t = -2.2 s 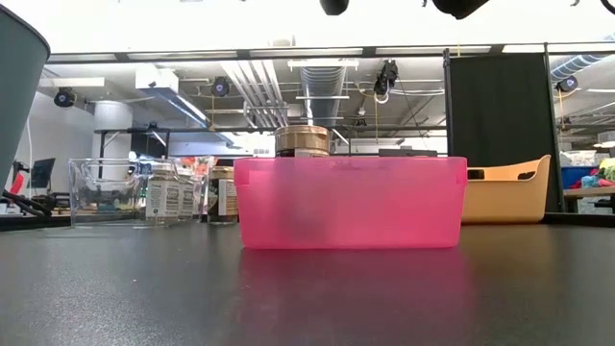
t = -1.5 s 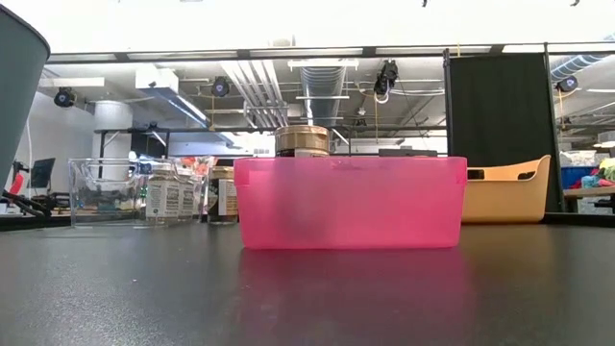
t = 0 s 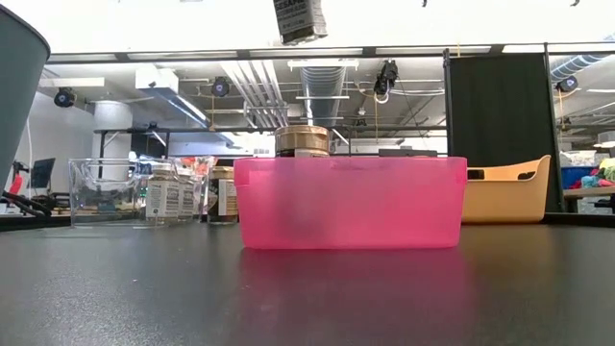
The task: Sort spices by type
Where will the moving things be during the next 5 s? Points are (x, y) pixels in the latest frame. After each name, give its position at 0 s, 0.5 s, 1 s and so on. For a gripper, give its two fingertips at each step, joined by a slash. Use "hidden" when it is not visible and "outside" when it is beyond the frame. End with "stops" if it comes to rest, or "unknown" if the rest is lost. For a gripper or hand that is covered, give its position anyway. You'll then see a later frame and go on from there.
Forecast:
bagel sesame seasoning jar: (297, 4) (298, 4) (298, 3) (288, 4) (240, 28) (170, 66) (145, 91) (130, 111) (119, 127) (122, 145) (123, 155)
left gripper: outside outside outside outside outside (147, 48)/(173, 51) (136, 65)/(163, 68) (122, 87)/(151, 89) (109, 104)/(138, 109) (109, 122)/(138, 126) (110, 133)/(141, 136)
right gripper: outside outside outside outside outside (313, 0)/(333, 10) (308, 19)/(325, 30) (301, 40)/(314, 53) (299, 25)/(314, 43) (301, 31)/(315, 46) (303, 37)/(315, 51)

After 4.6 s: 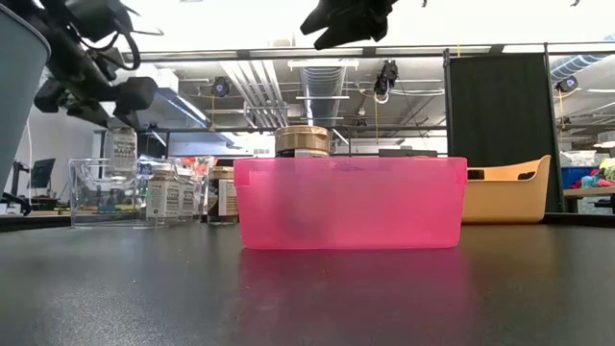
bagel sesame seasoning jar: (122, 149) (124, 157) (125, 163) (125, 168) (123, 177) (123, 179) (122, 182) (122, 187) (122, 192) stops
left gripper: (109, 126)/(138, 130) (111, 135)/(141, 137) (115, 141)/(144, 145) (115, 145)/(144, 149) (113, 152)/(143, 156) (112, 154)/(142, 158) (111, 156)/(139, 159) (110, 159)/(138, 162) (109, 162)/(139, 166) (117, 151)/(139, 155) (126, 140)/(139, 144)
right gripper: (301, 32)/(315, 47) (303, 37)/(316, 52) (306, 42)/(316, 56) (306, 43)/(317, 56) (307, 46)/(318, 59) (307, 47)/(319, 60) (308, 49)/(320, 61) (309, 51)/(321, 63) stops

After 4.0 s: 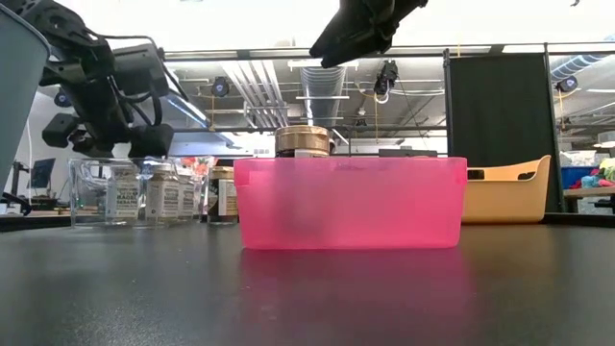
left gripper: (109, 162)/(139, 166) (117, 151)/(139, 155) (126, 140)/(139, 144) (131, 135)/(136, 137) (126, 148)/(127, 151) (125, 155)/(126, 159) (129, 158)/(131, 161) stops

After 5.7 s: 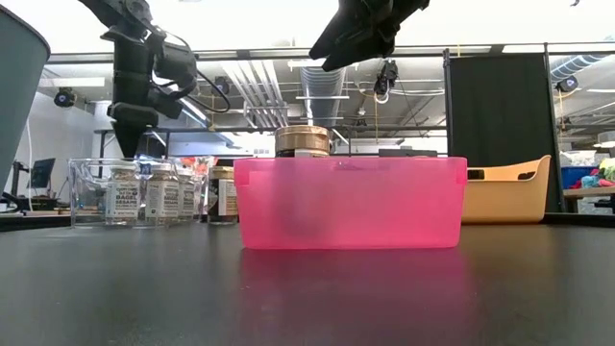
left gripper: (128, 160)/(129, 163) (125, 159)/(125, 162) (159, 155)/(161, 158) (156, 162)/(159, 166) (151, 158)/(152, 161) (130, 153)/(130, 156) (125, 156)/(126, 160) (125, 161)/(126, 165) (124, 161)/(125, 165) (123, 161)/(123, 164) (124, 156)/(124, 159)

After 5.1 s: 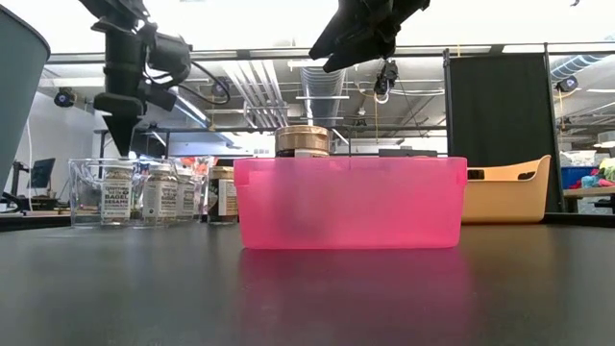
left gripper: (124, 155)/(124, 158) (109, 152)/(109, 155) (109, 153)/(109, 156) (110, 156)/(111, 160) (111, 161)/(112, 164) (108, 161)/(109, 164) (105, 161)/(105, 164) (103, 163)/(103, 166) (102, 165)/(102, 168) (113, 164)/(114, 167) (144, 159)/(145, 162)

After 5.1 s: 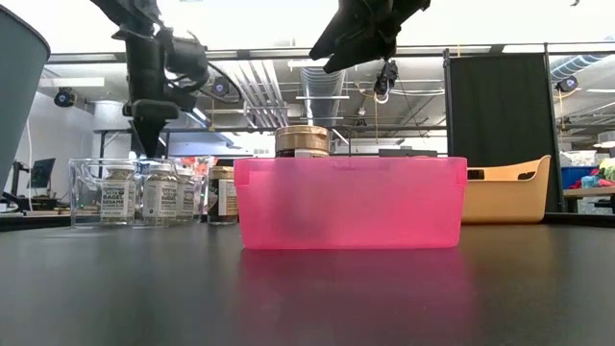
left gripper: (150, 158)/(152, 161) (147, 162)/(149, 166) (147, 163)/(149, 167) (148, 163)/(150, 167) (148, 161)/(150, 165) (152, 146)/(154, 149) (171, 93)/(177, 96) (164, 29)/(170, 32) (161, 31)/(168, 34) (191, 72)/(196, 75) (220, 112)/(224, 116)
right gripper: (310, 57)/(324, 71) (310, 57)/(324, 71) (310, 57)/(324, 71) (310, 57)/(324, 71) (310, 57)/(324, 71) (312, 57)/(325, 72) (319, 61)/(333, 74) (347, 46)/(360, 63) (351, 5)/(361, 27) (381, 7)/(391, 25) (412, 10)/(421, 24)

